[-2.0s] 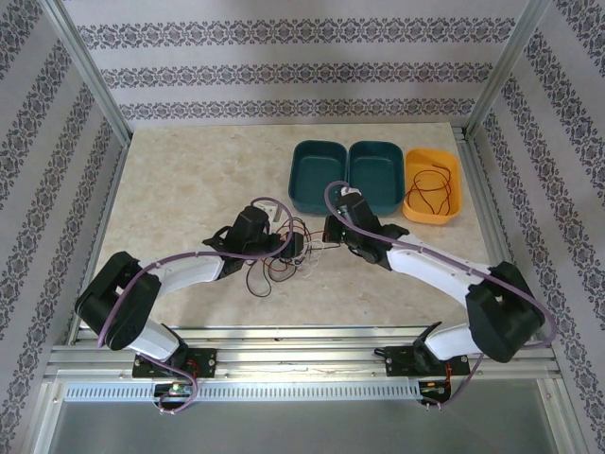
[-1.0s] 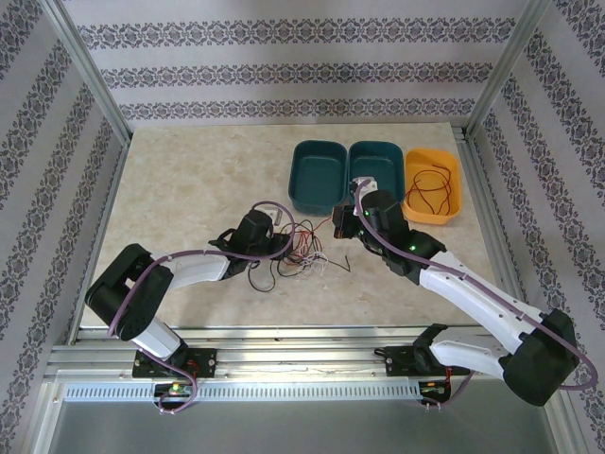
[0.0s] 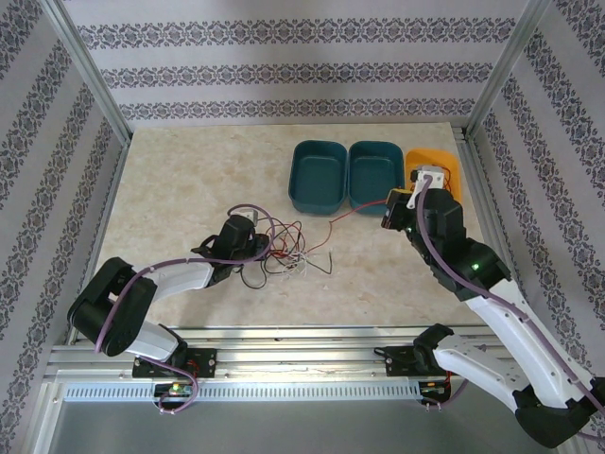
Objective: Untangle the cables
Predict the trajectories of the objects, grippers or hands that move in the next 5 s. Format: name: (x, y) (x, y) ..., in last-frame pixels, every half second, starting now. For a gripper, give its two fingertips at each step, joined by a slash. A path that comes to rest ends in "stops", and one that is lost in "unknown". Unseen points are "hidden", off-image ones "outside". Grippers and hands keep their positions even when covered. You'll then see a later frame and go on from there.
red cable: (327, 231) (361, 229) (426, 230) (415, 195) (436, 179) (434, 178) (430, 185) stops
robot's left gripper: (261, 241)/(265, 240) (257, 241)/(261, 241) (254, 242)/(260, 241) (249, 245)/(269, 243) (245, 242)/(273, 240) (242, 243)/(271, 241) stops
robot's right gripper: (394, 192)/(394, 192) (415, 186)/(415, 186) (446, 172)/(446, 172) (475, 125)/(475, 125) (493, 95)/(493, 95) (483, 97)/(483, 97) (461, 133)/(461, 133) (445, 157)/(445, 157) (445, 182)/(445, 182) (438, 189)/(442, 191) (439, 197)/(449, 202)

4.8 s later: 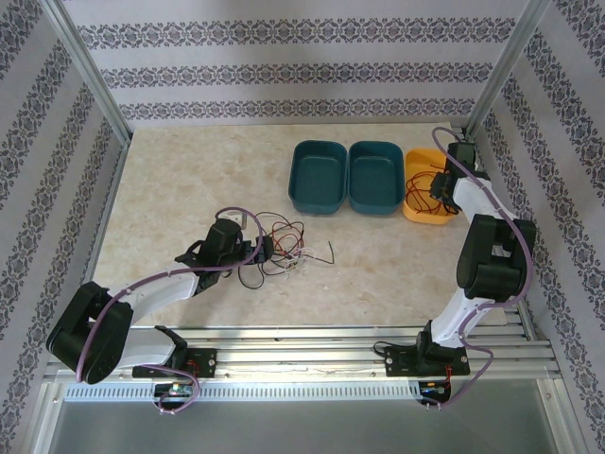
red cable: (286, 238) (286, 238) (286, 238) (286, 238) (286, 238) (286, 238) (286, 238) (284, 235) (282, 229) (283, 219) (290, 215)
robot's left gripper: (239, 244)/(268, 242) (238, 244)/(267, 242) (239, 244)/(268, 242) (223, 240)/(252, 231) (201, 255)/(227, 241) (200, 260)/(226, 244) (200, 259)/(226, 244) (208, 258)/(234, 245) (229, 249)/(250, 240) (252, 237)/(267, 232) (248, 237)/(268, 241)
robot's right gripper: (442, 193)/(449, 197) (437, 187)/(457, 199) (398, 189)/(431, 200) (329, 213)/(362, 213) (274, 228)/(298, 223) (267, 236)/(280, 233) (272, 239)/(272, 239) (269, 226)/(269, 226) (271, 222)/(271, 222) (281, 203)/(281, 203) (294, 199)/(294, 199)

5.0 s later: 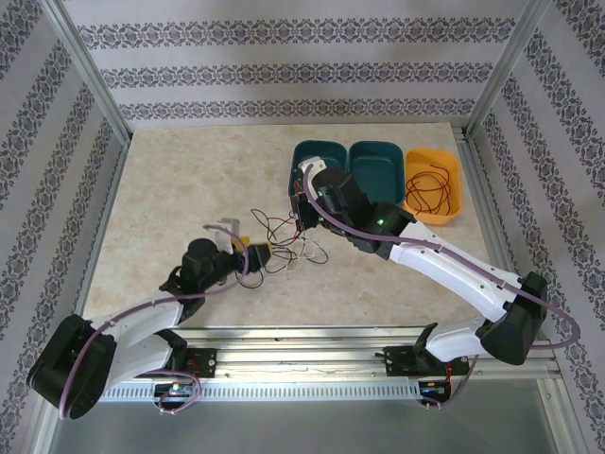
red cable: (290, 215) (292, 215) (292, 215) (295, 214) (313, 207) (341, 196) (370, 185) (396, 182) (422, 184) (429, 187) (431, 189)
robot's left gripper: (249, 238)/(269, 242) (275, 238)/(297, 255) (289, 226)/(310, 241) (293, 234)/(299, 237) (290, 241)/(295, 244) (290, 243)/(295, 245) (288, 242)/(296, 246) (279, 241)/(302, 253) (276, 237)/(302, 250) stops
robot's right gripper: (294, 199)/(294, 199) (292, 201)/(292, 201) (287, 202)/(287, 202) (289, 202)/(289, 202) (311, 191)/(311, 191) (330, 176)/(330, 176) (365, 157)/(365, 157) (400, 149)/(400, 149) (424, 148)/(424, 148) (435, 150)/(435, 150) (428, 160)/(428, 160)

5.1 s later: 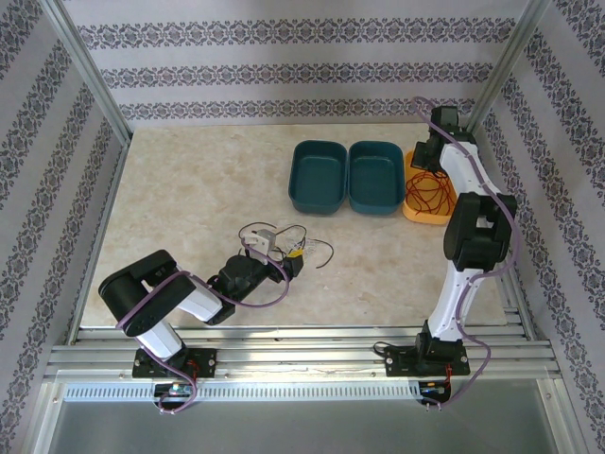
robot's left gripper: (273, 237)/(300, 250) (273, 238)/(300, 251) (270, 236)/(297, 249) (258, 225)/(289, 233) (233, 235)/(263, 230) (231, 252)/(253, 242) (240, 254)/(256, 245) (248, 251)/(262, 244) (253, 249)/(262, 244) (256, 247)/(264, 242) (258, 247)/(262, 245)
robot's right gripper: (428, 164)/(428, 164) (422, 178)/(426, 179) (415, 168)/(431, 174) (406, 178)/(423, 184) (329, 221)/(344, 219) (292, 234)/(301, 229) (286, 239)/(292, 236) (291, 238)/(296, 236) stops

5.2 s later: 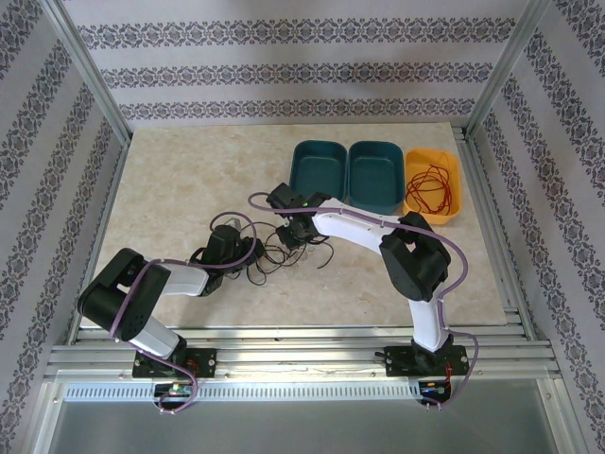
white cable: (294, 249) (294, 249) (292, 246) (288, 242) (287, 231) (292, 210) (300, 185) (309, 160) (347, 136) (371, 151) (376, 163)
white cable: (305, 253) (305, 253) (303, 253) (299, 253) (293, 252) (295, 250) (301, 248) (307, 246) stops
robot's right gripper: (292, 240)/(297, 238) (291, 235)/(296, 233) (294, 238)/(294, 238) (291, 212)/(291, 212) (297, 197)/(297, 197) (303, 184)/(303, 184) (310, 155)/(310, 155) (324, 133)/(324, 133) (359, 106)/(359, 106) (387, 111)/(387, 111) (383, 126)/(383, 126)

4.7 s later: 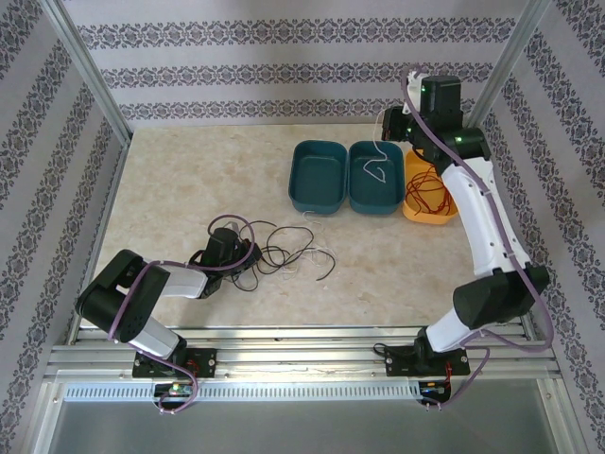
white cable: (377, 157) (376, 168) (372, 180) (366, 190) stops
white cable: (307, 246) (307, 246) (307, 246) (307, 246) (307, 246) (307, 246) (307, 246) (308, 246) (309, 243) (311, 239) (313, 235)
robot's right gripper: (388, 117)/(388, 117) (382, 136)/(382, 136) (374, 157)/(379, 158) (374, 165)/(383, 167) (355, 202)/(370, 201) (343, 244)/(358, 242) (328, 256)/(339, 254) (327, 255)/(330, 254) (330, 236)/(330, 236) (337, 229)/(337, 229) (335, 218)/(335, 218)

